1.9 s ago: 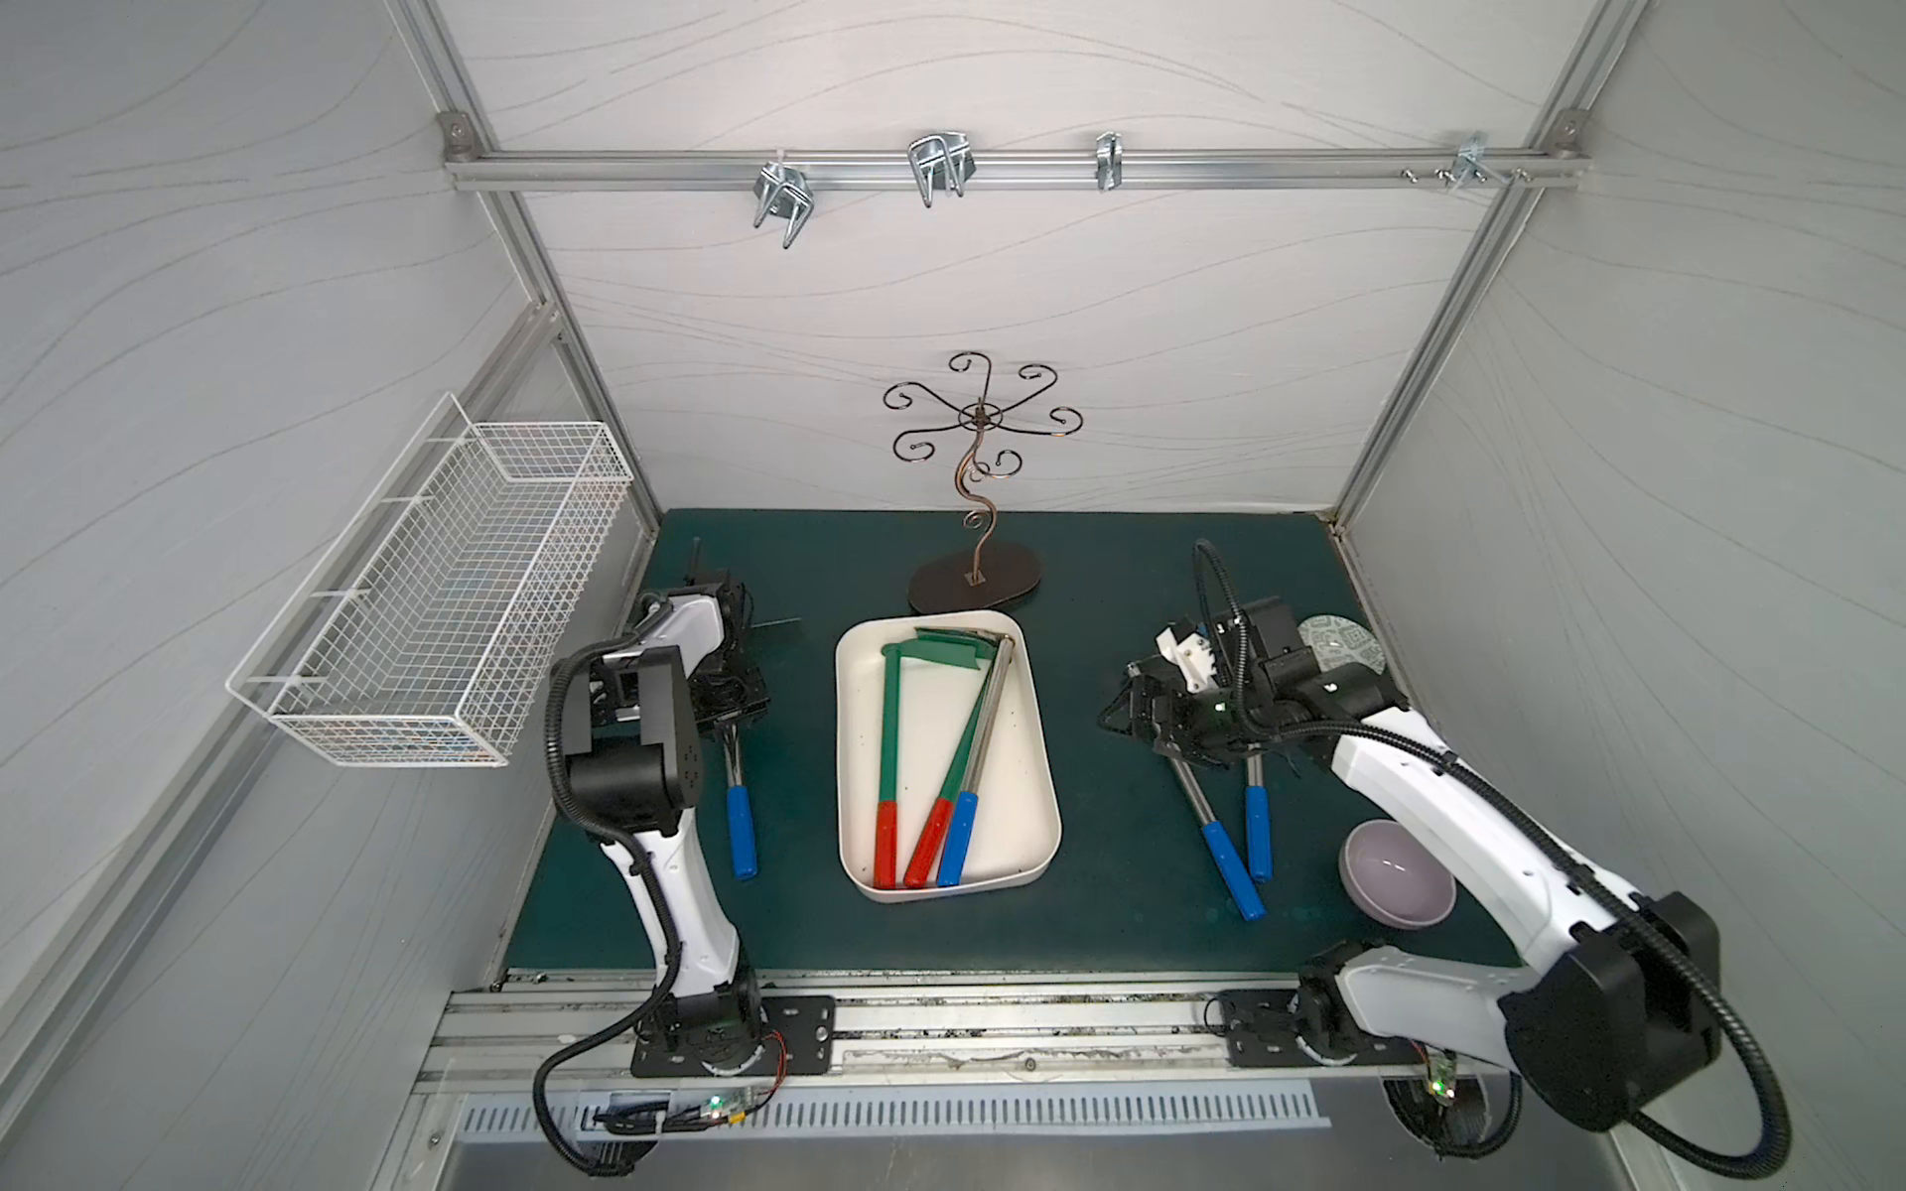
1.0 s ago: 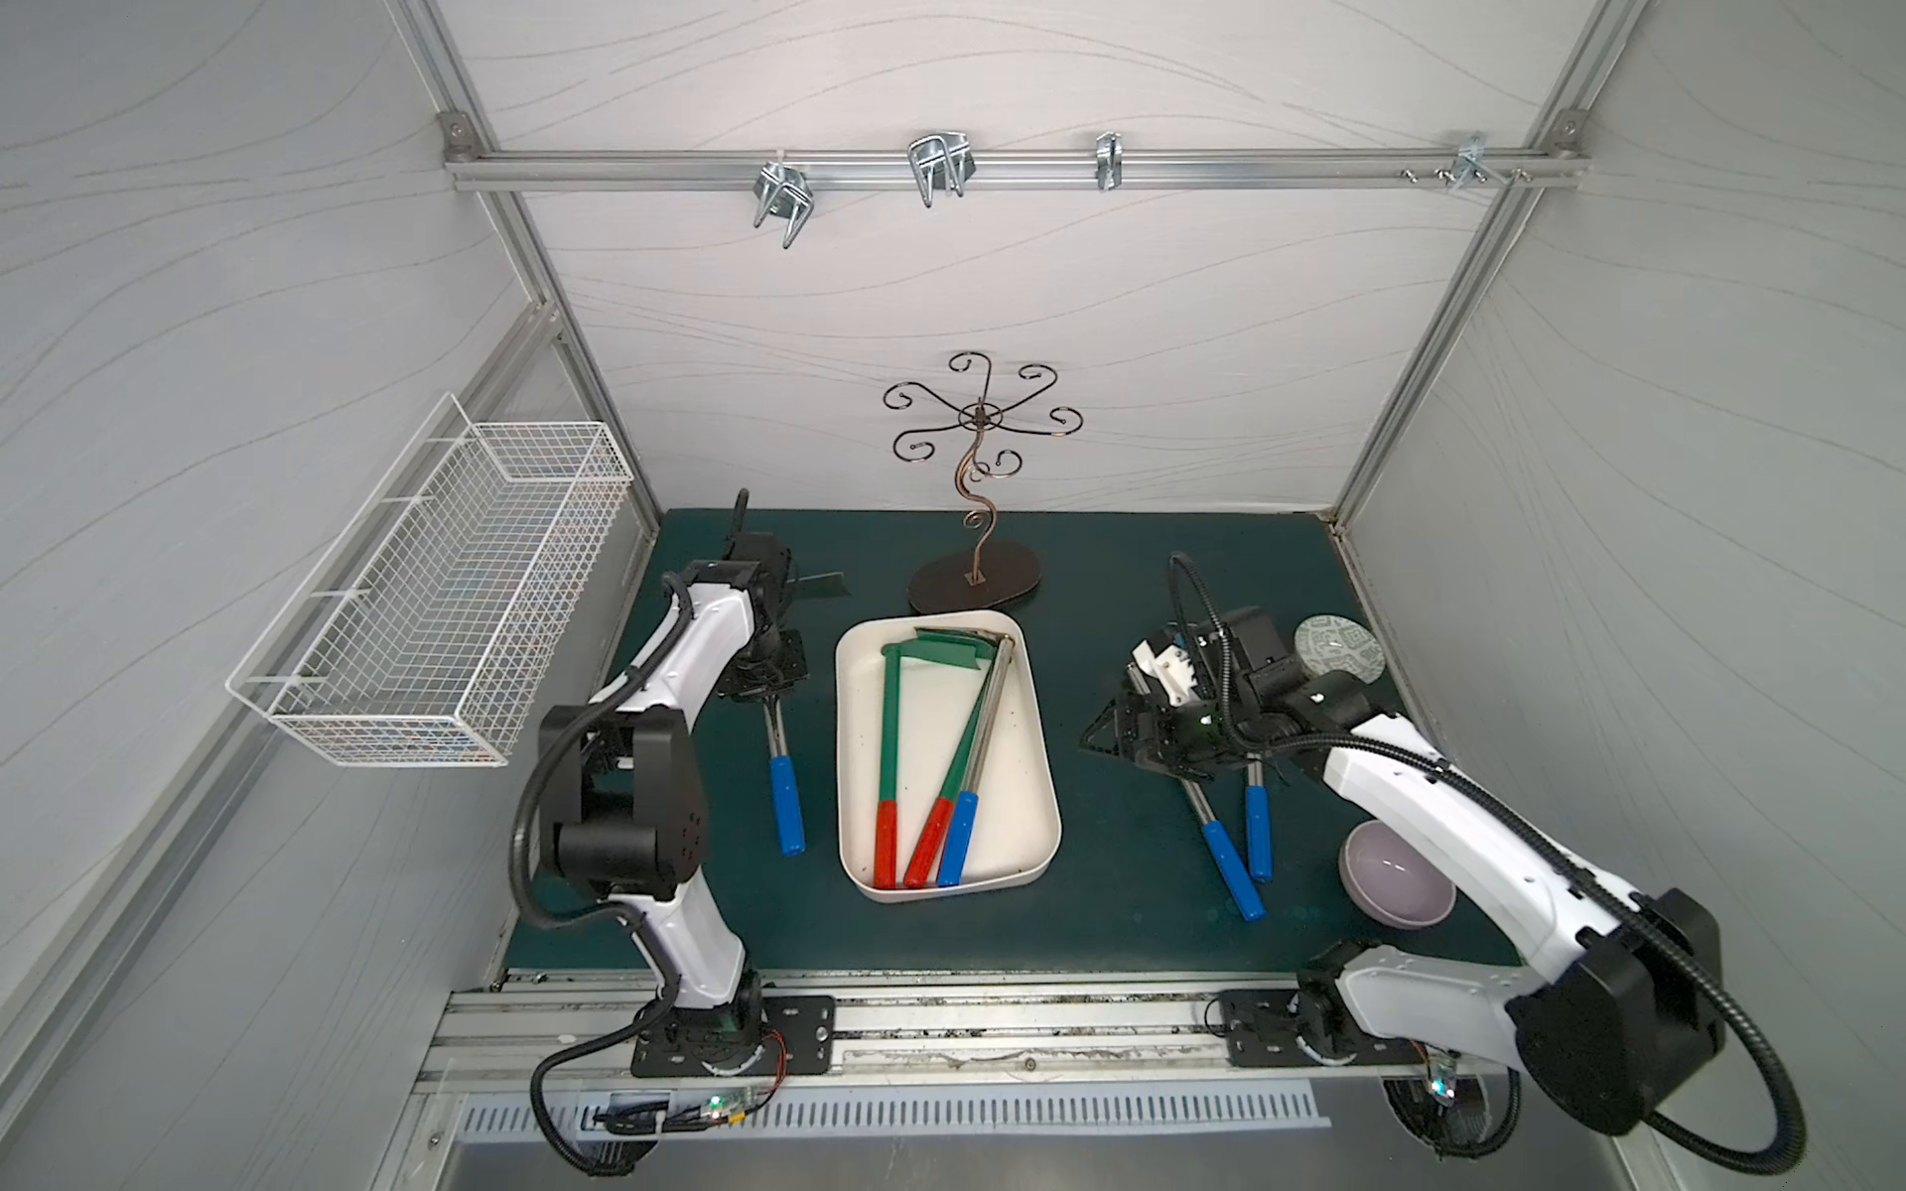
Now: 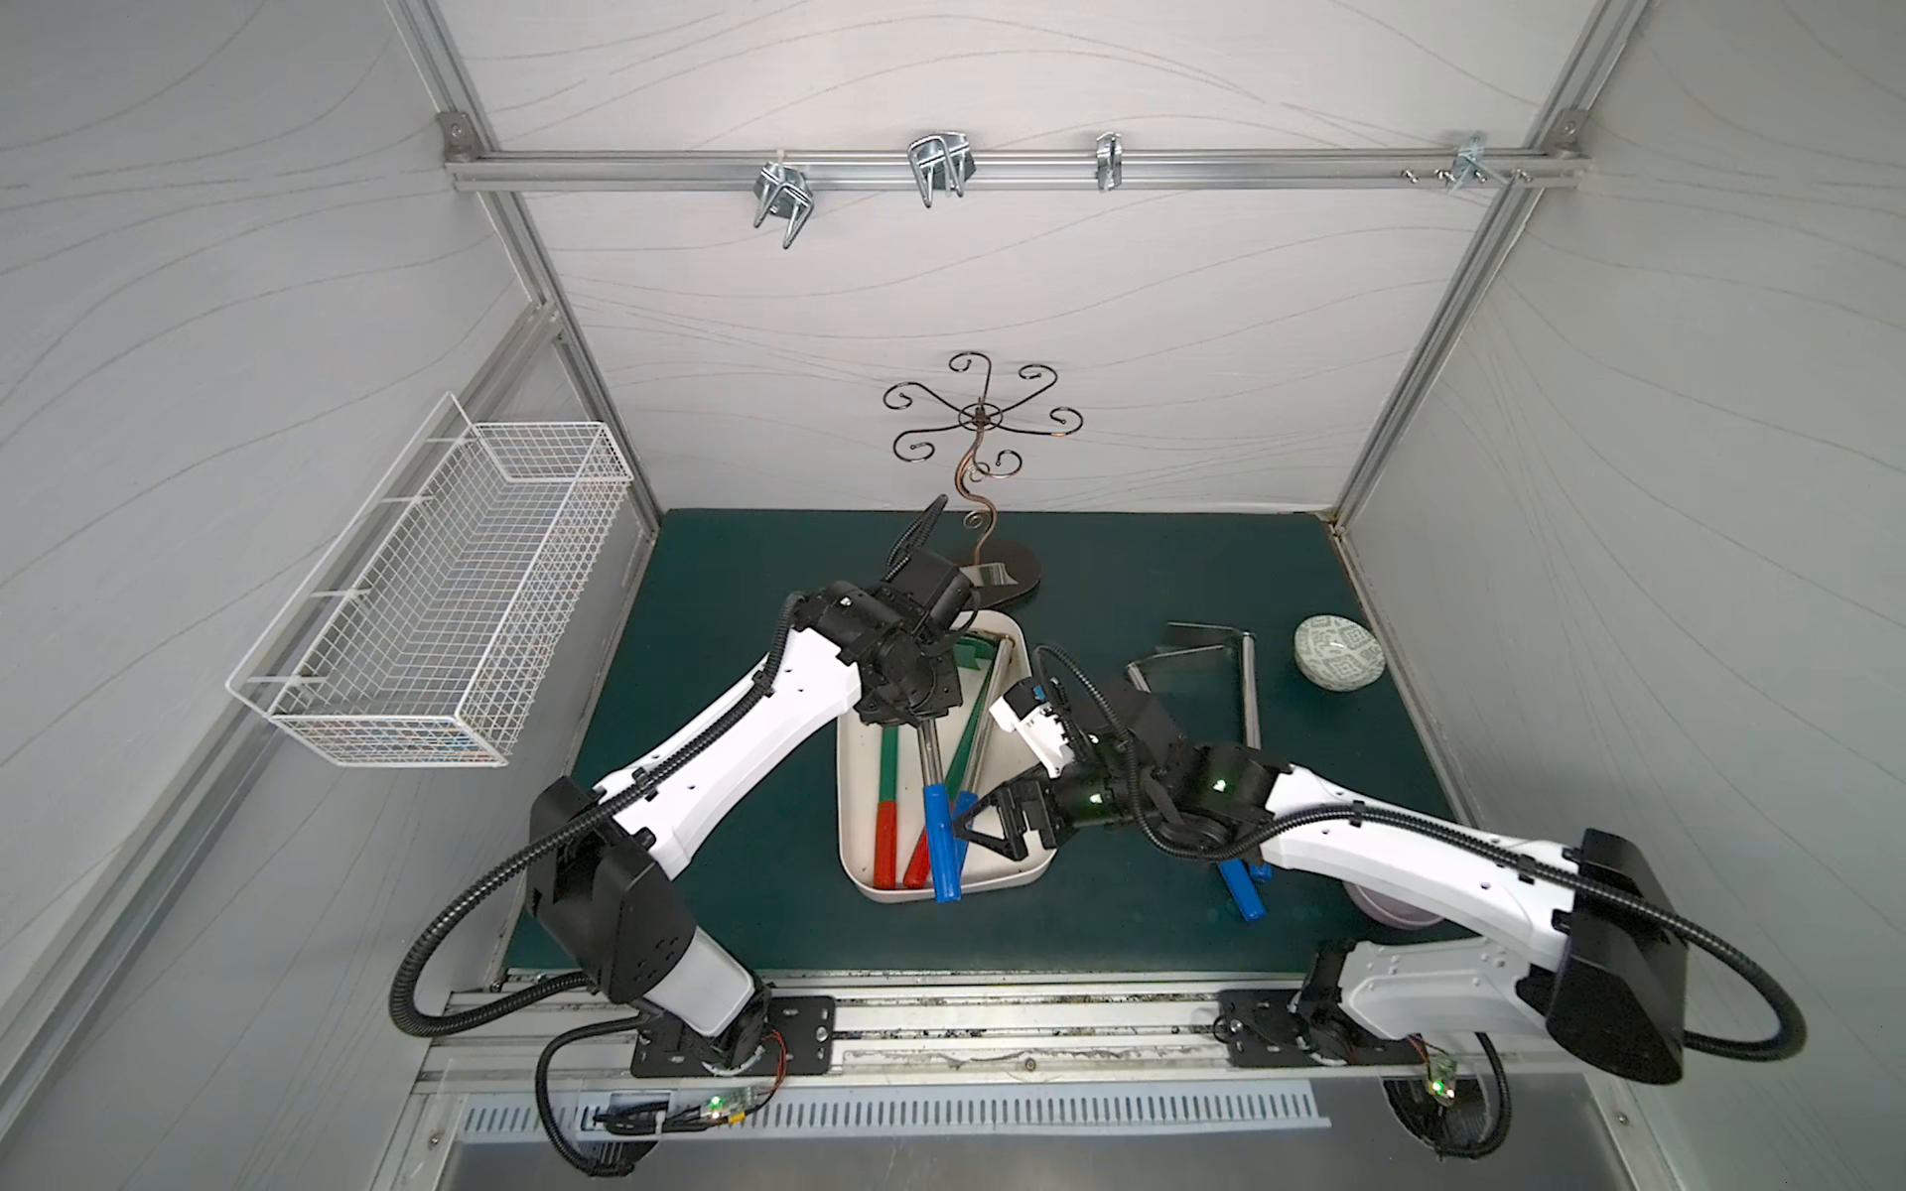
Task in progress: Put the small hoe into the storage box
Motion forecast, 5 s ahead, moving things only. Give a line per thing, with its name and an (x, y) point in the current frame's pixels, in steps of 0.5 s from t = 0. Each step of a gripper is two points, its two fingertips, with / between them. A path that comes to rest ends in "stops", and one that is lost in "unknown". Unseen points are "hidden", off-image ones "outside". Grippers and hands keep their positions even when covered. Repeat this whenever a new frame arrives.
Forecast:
small hoe with blue handle: (935, 744) (945, 738) (953, 732) (951, 730) (949, 725) (934, 726) (887, 744) (899, 735) stops
left gripper: (914, 718)/(935, 715) (926, 713)/(945, 706) (934, 708)/(952, 699) (931, 704)/(946, 693) (928, 699)/(943, 685) (913, 698)/(929, 685) (864, 715)/(885, 709) (873, 700)/(894, 694) (878, 703)/(899, 697) stops
right gripper: (953, 828)/(998, 789) (955, 826)/(991, 792) (957, 826)/(987, 795) (963, 831)/(993, 797) (962, 831)/(993, 795) (977, 805)/(1009, 774) (1042, 721)/(1072, 709) (1063, 738)/(1090, 727) stops

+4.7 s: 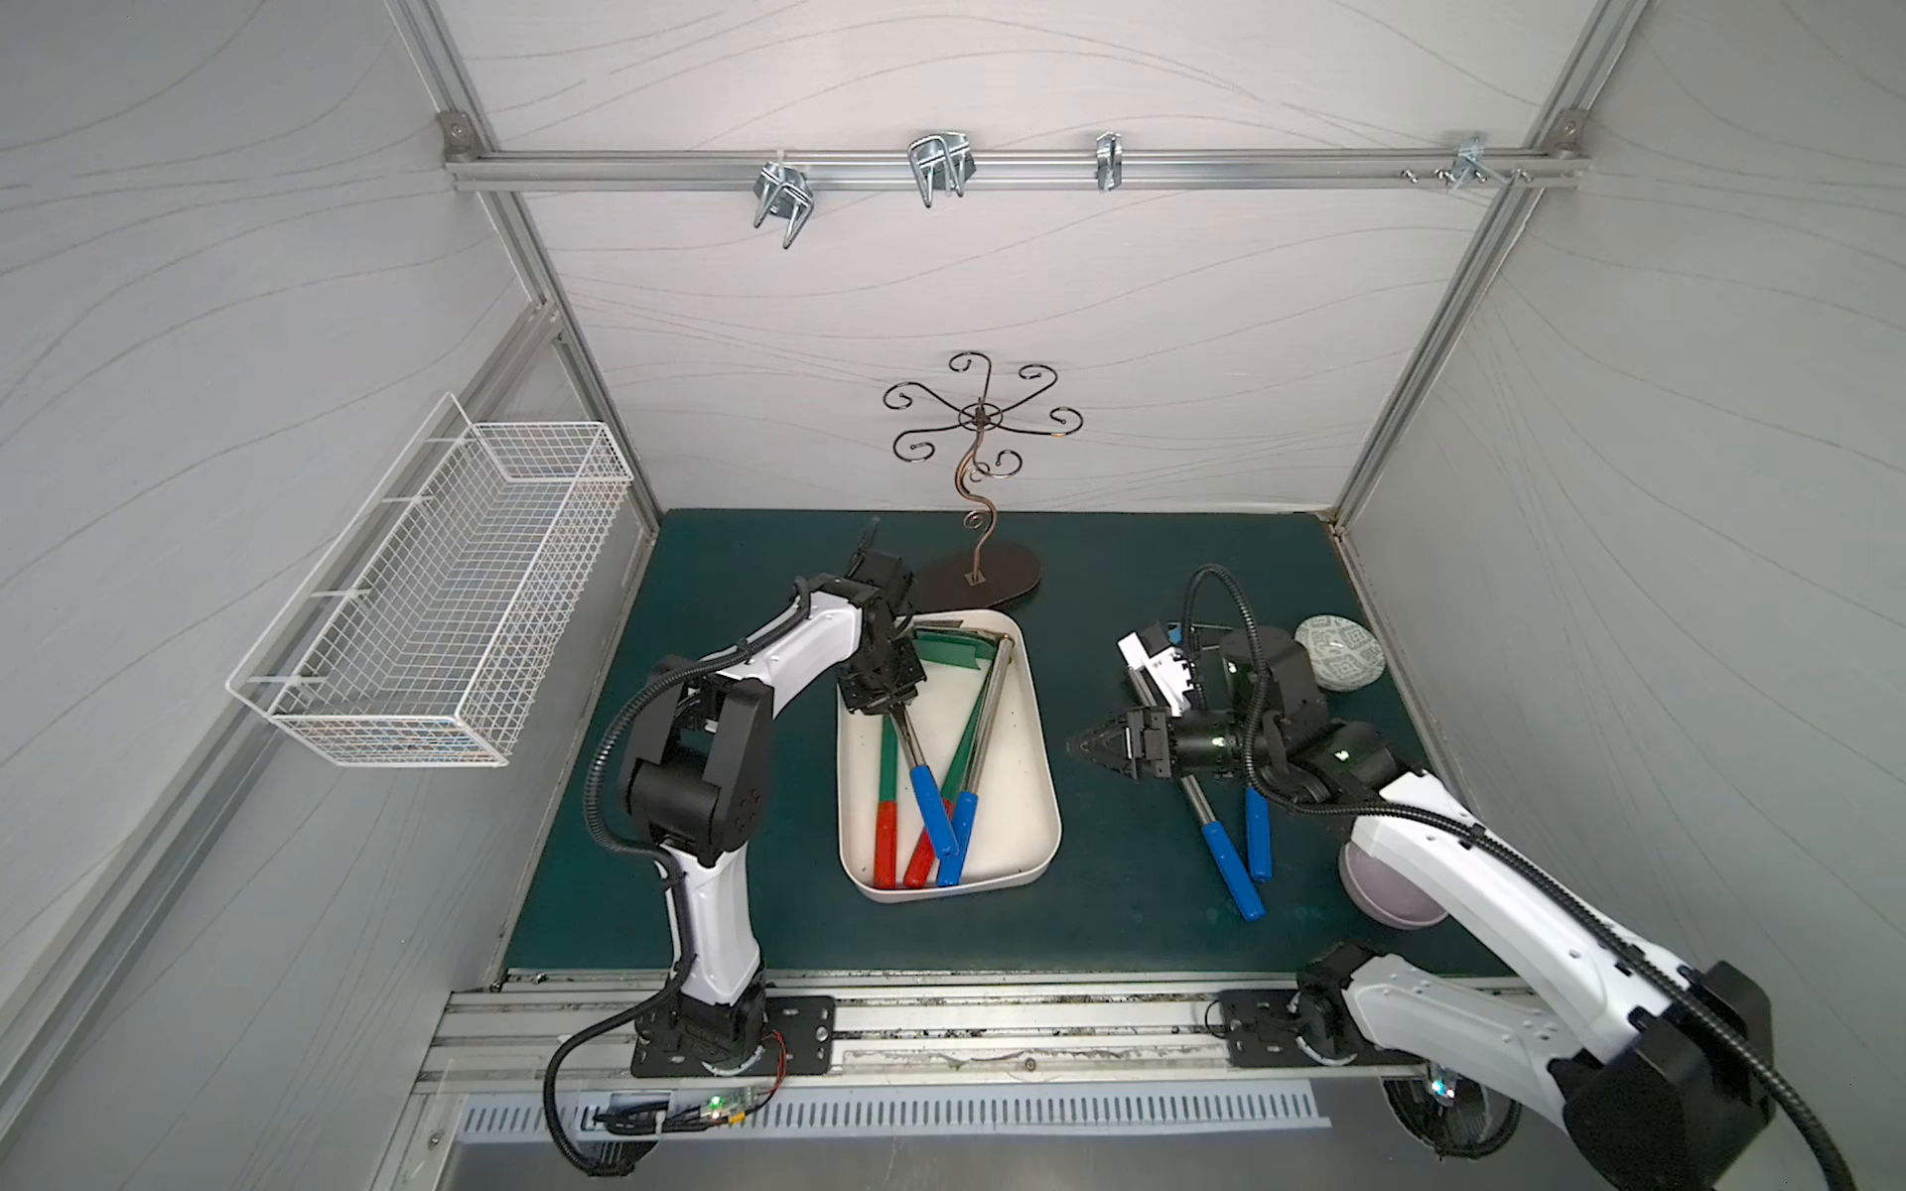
left gripper: (887, 709)/(908, 703) (882, 710)/(903, 704) (878, 712)/(899, 706) (874, 712)/(904, 706) (858, 703)/(902, 693) (836, 696)/(883, 680) (805, 702)/(846, 681) (782, 716)/(822, 696) stops
right gripper: (1063, 744)/(1090, 732) (1063, 746)/(1090, 734) (1063, 747)/(1090, 735) (1063, 747)/(1090, 735) (1063, 747)/(1090, 735) (1071, 740)/(1098, 726) (1104, 725)/(1128, 704) (1140, 716)/(1165, 696) stops

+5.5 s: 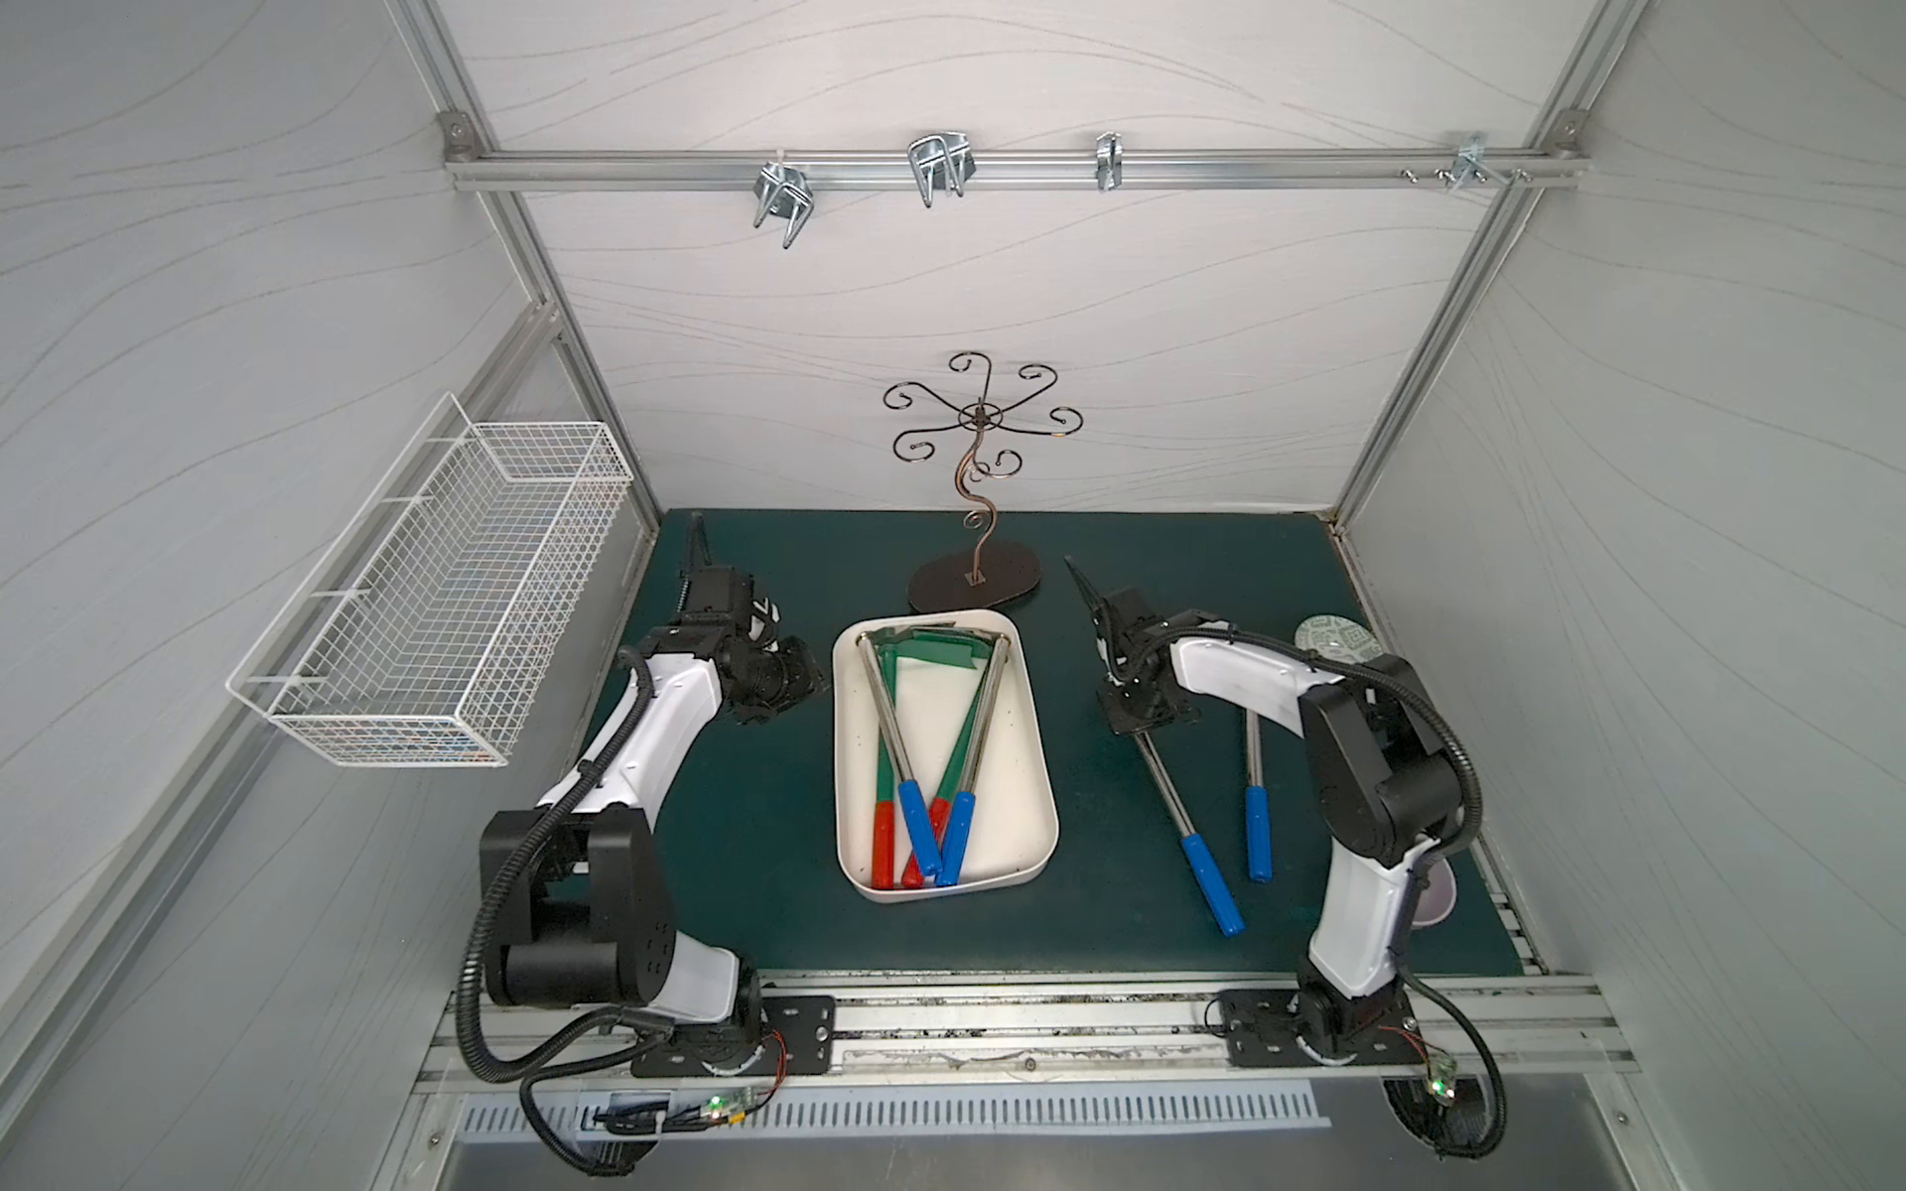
small hoe with blue handle: (1173, 798) (1158, 791) (1117, 789) (1075, 777) (1052, 762) (1039, 769) (1033, 783) (1018, 781) (1018, 780) (1020, 753) (999, 732)
left gripper: (780, 709)/(825, 682) (870, 714)/(905, 680) (977, 735)/(1007, 700) (1049, 748)/(1069, 720) (1054, 750)/(1069, 724) (1042, 767)/(1059, 743) (1027, 802)/(1048, 788) (1010, 806)/(1031, 796) (1007, 805)/(1030, 796) (909, 732)/(928, 708) (826, 679)/(837, 645)
right gripper: (1129, 729)/(1150, 724) (1129, 698)/(1148, 688) (1099, 679)/(1117, 667) (1069, 659)/(1087, 647) (1054, 648)/(1074, 636) (1051, 634)/(1072, 622) (1056, 645)/(1082, 625) (1050, 683)/(1071, 655) (1048, 686)/(1069, 661) (1041, 654)/(1061, 637) (1011, 631)/(1030, 621)

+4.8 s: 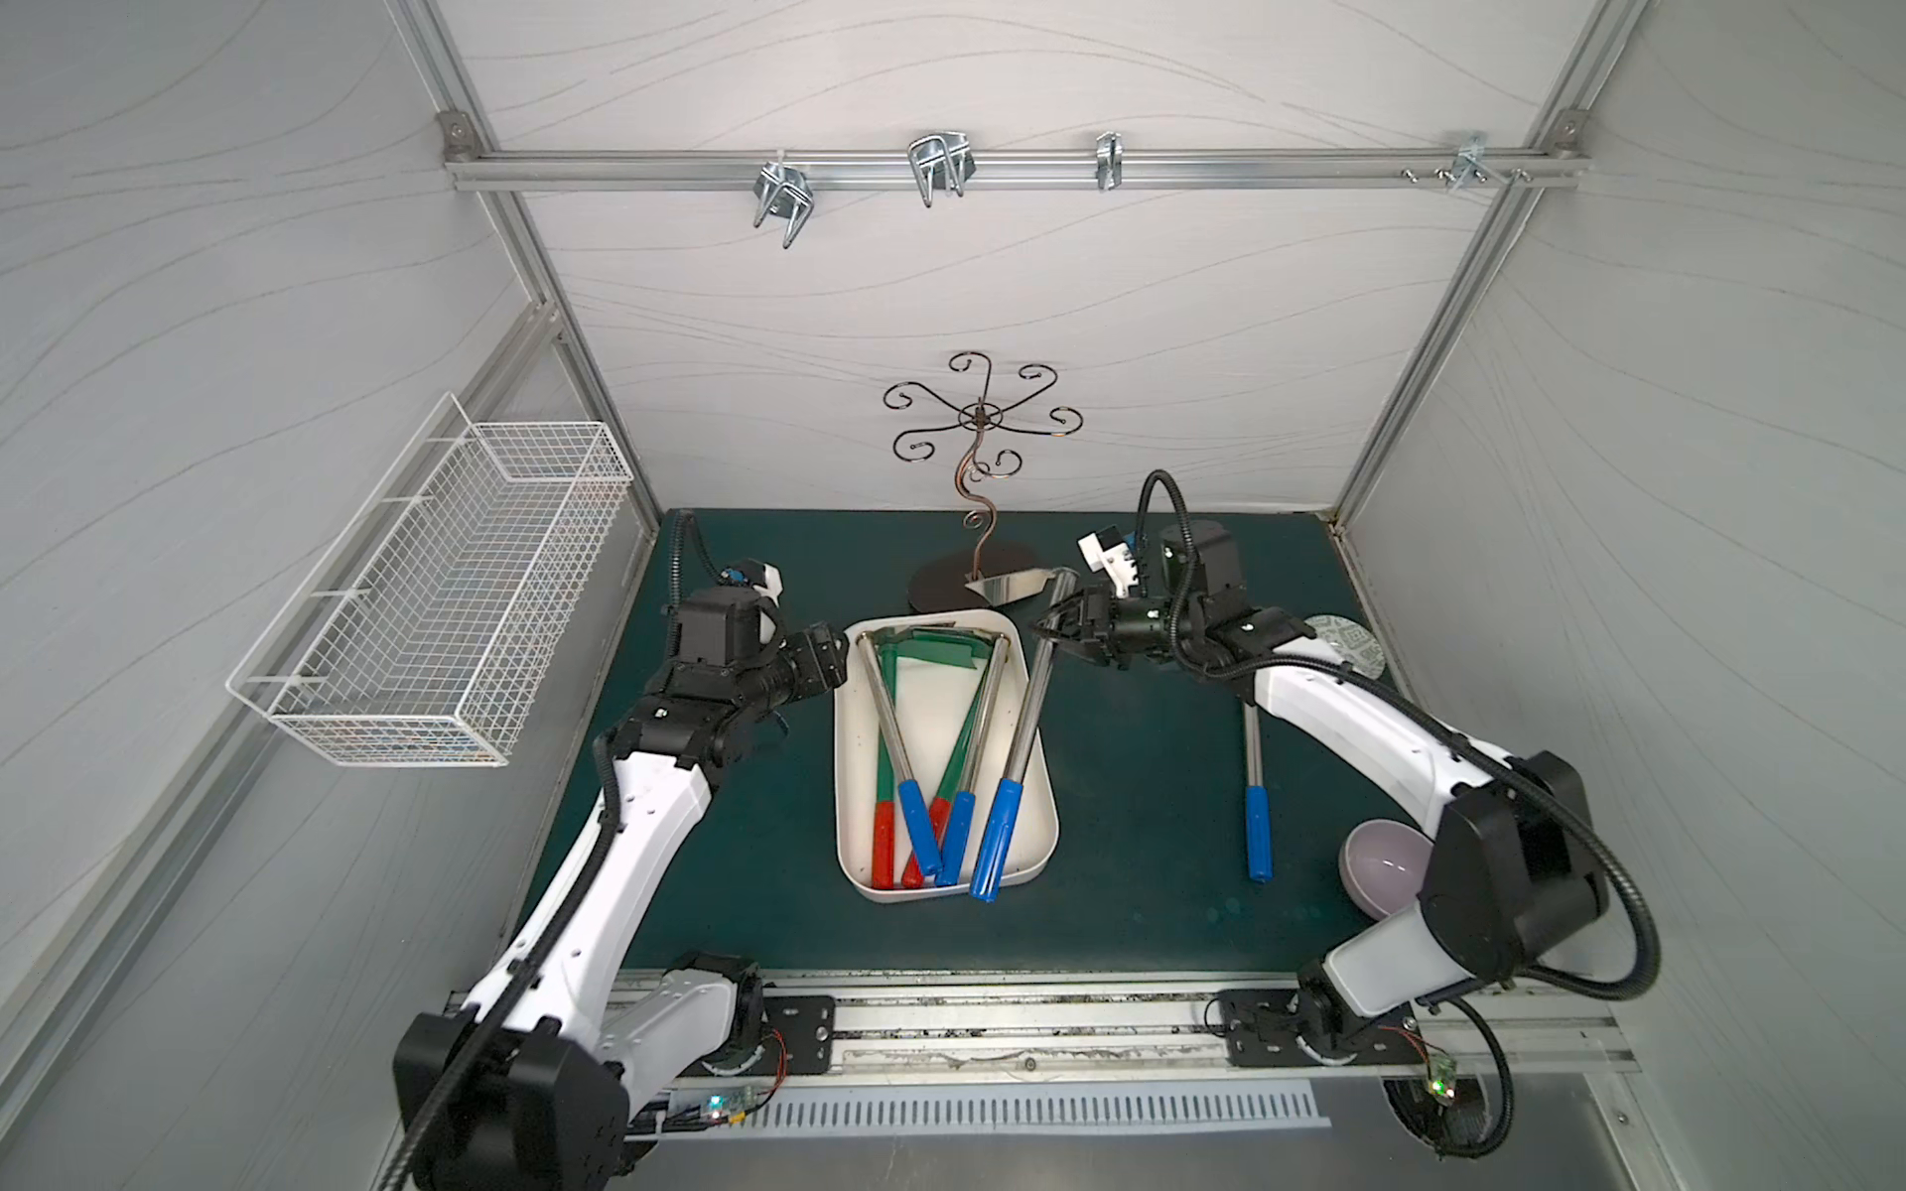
small hoe with blue handle: (1021, 732) (974, 731) (962, 725) (961, 735) (961, 748) (968, 750) (972, 749) (981, 745) (974, 744) (964, 742) (953, 741)
left gripper: (837, 679)/(852, 643) (815, 679)/(820, 646) stops
right gripper: (1036, 631)/(1054, 619) (983, 629)/(1004, 621) (973, 624)/(994, 615) (971, 635)/(992, 626) (973, 648)/(994, 639) (983, 638)/(1005, 632) (990, 638)/(1013, 636) (991, 655)/(1015, 657) (987, 659)/(1011, 663) stops

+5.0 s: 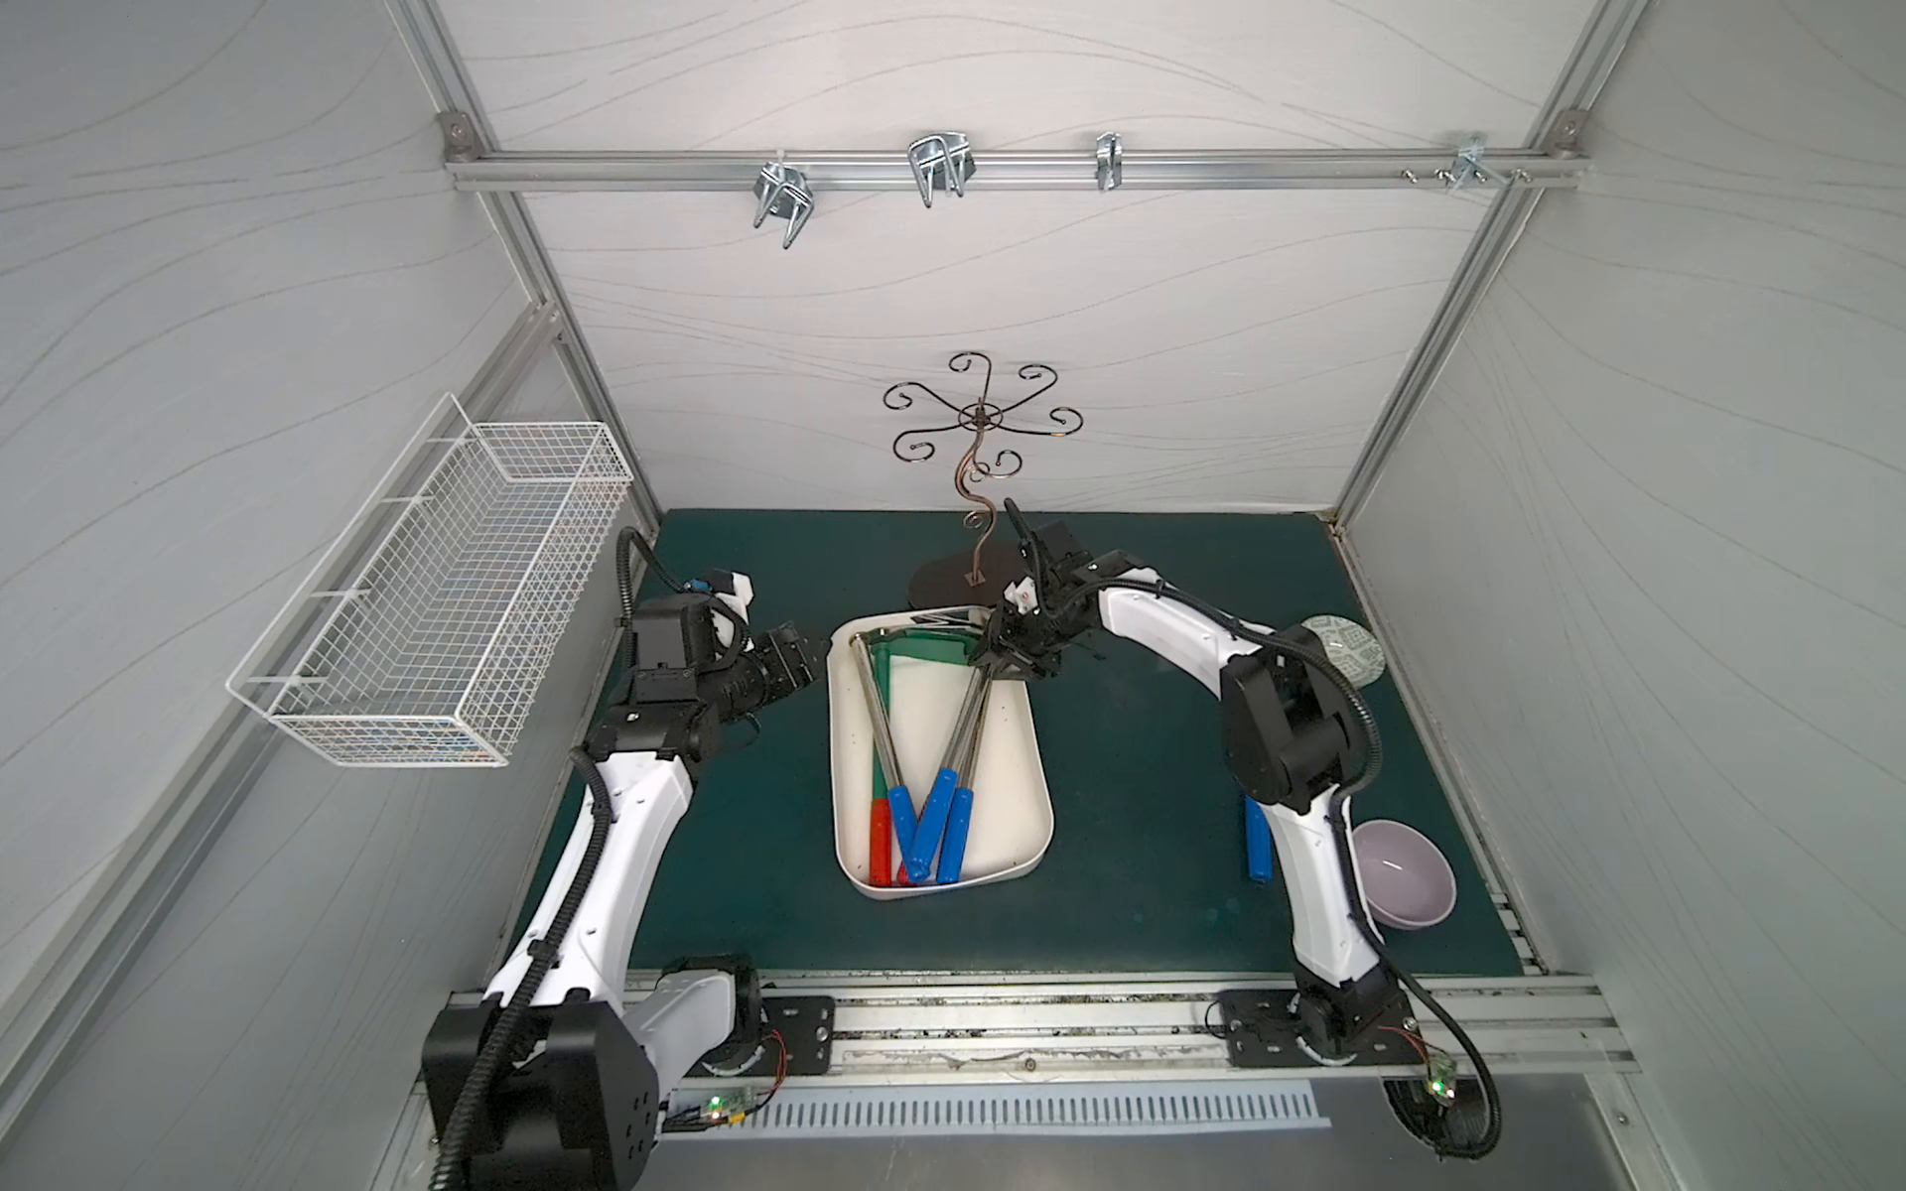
left gripper: (807, 679)/(813, 643) (886, 688)/(897, 658) (964, 698)/(981, 673) (985, 698)/(1006, 678) (991, 695)/(1015, 680) (994, 690)/(1019, 678) (986, 682)/(1010, 671) (972, 681)/(997, 671) (964, 689)/(995, 680) (962, 698)/(1005, 689) (943, 668)/(985, 654)
right gripper: (977, 661)/(1001, 667) (1022, 666)/(1049, 656) (1066, 672)/(1098, 645) (1078, 682)/(1111, 651) (1082, 693)/(1115, 661) (1084, 702)/(1117, 668) (1084, 706)/(1117, 670) (1085, 706)/(1118, 670) (1087, 706)/(1120, 671) (1087, 708)/(1120, 673) (1148, 683)/(1188, 677)

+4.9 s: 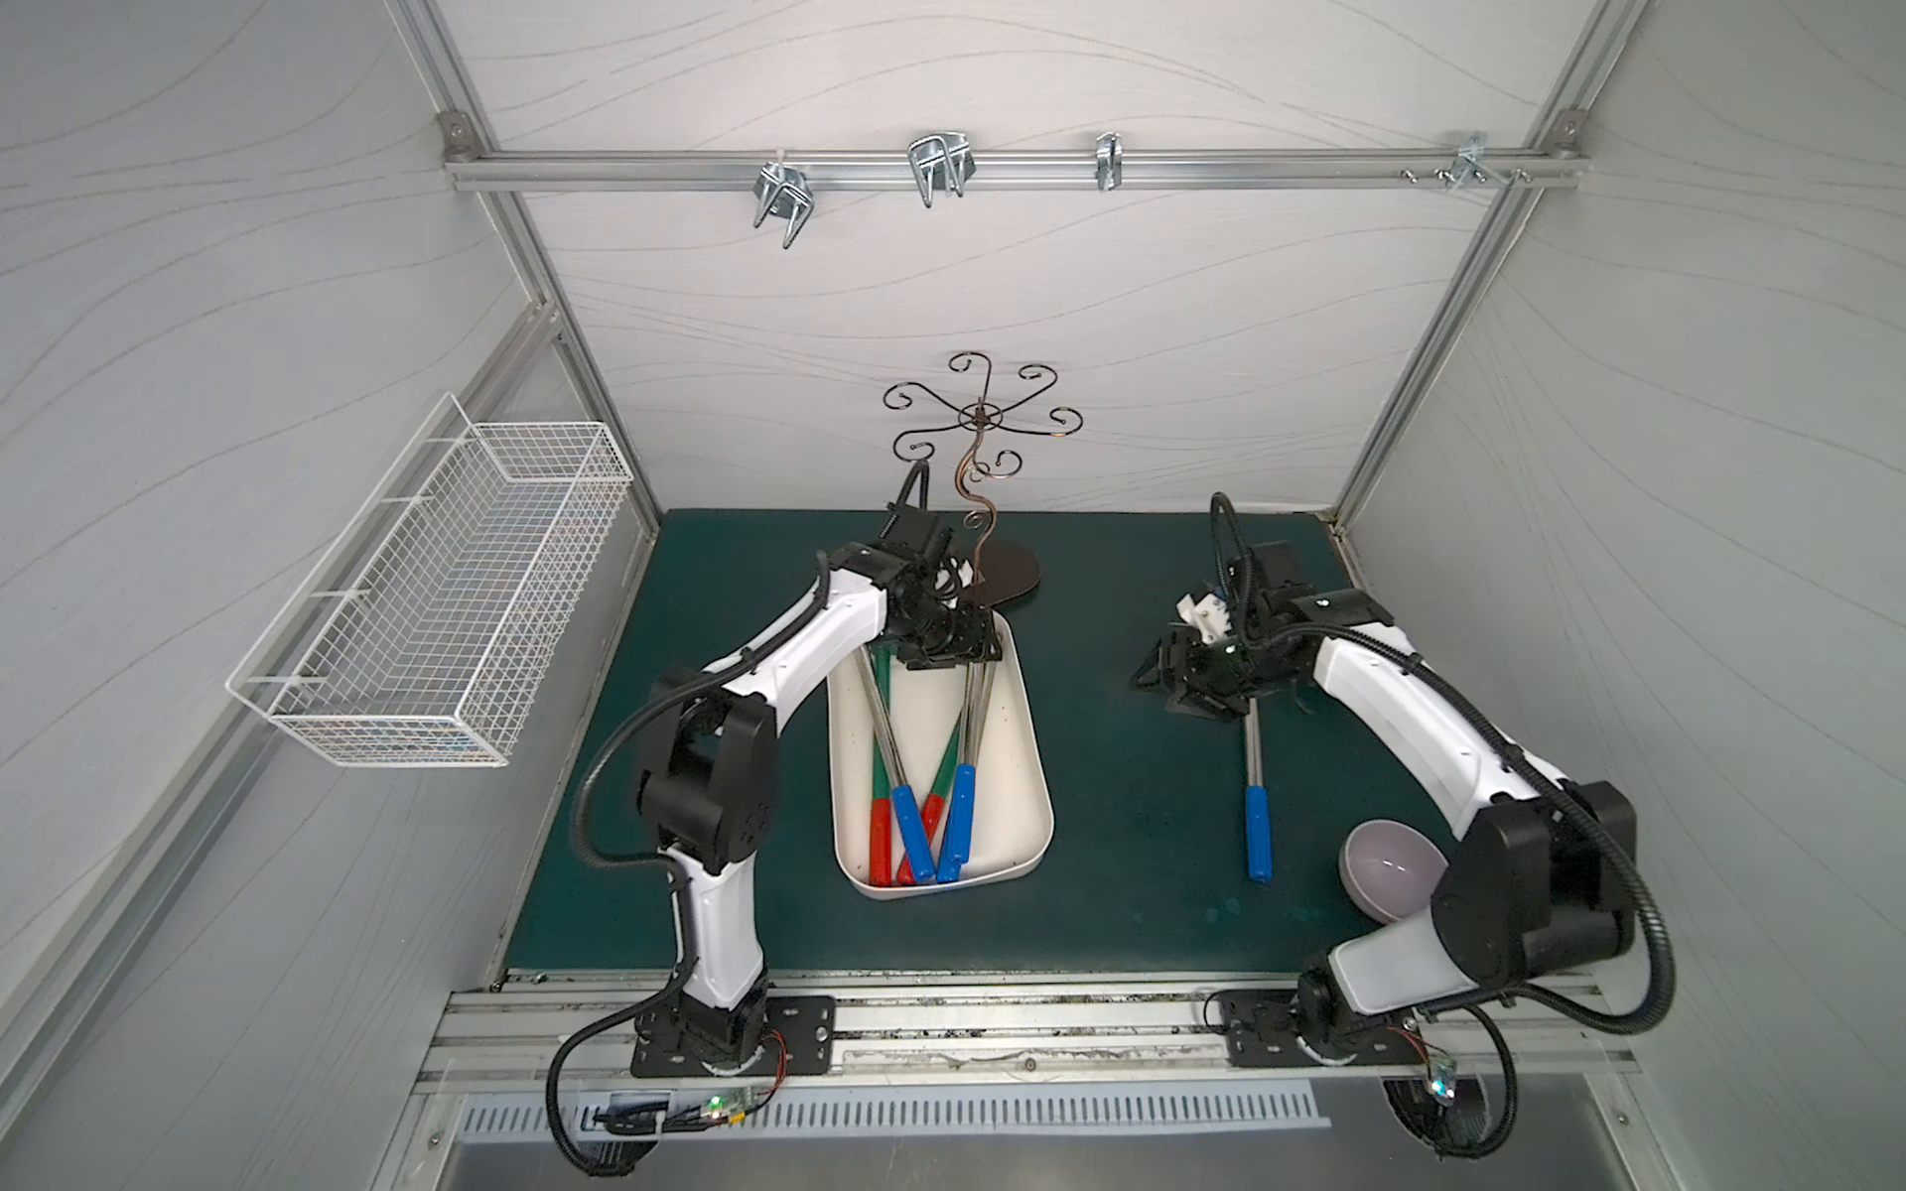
small hoe with blue handle: (1248, 747) (1248, 747) (1248, 747) (1213, 738) (1178, 728) (1118, 724) (1031, 745) (983, 780) (969, 791) (960, 786) (952, 781)
left gripper: (956, 664)/(1001, 652) (890, 685)/(920, 661) (887, 715)/(908, 688) (883, 716)/(900, 686) (879, 717)/(892, 685) (912, 713)/(936, 682) (956, 690)/(983, 658) (949, 687)/(972, 659) (942, 683)/(960, 665) (917, 686)/(937, 670) (892, 690)/(913, 675)
right gripper: (1132, 682)/(1170, 670) (1215, 688)/(1260, 706) (1224, 709)/(1269, 724) (1198, 711)/(1232, 721) (1173, 714)/(1196, 718) (1115, 717)/(1133, 708) (1018, 734)/(1036, 722) (962, 761)/(983, 746) (953, 763)/(974, 746) (951, 796)/(972, 771) (950, 830)/(971, 796)

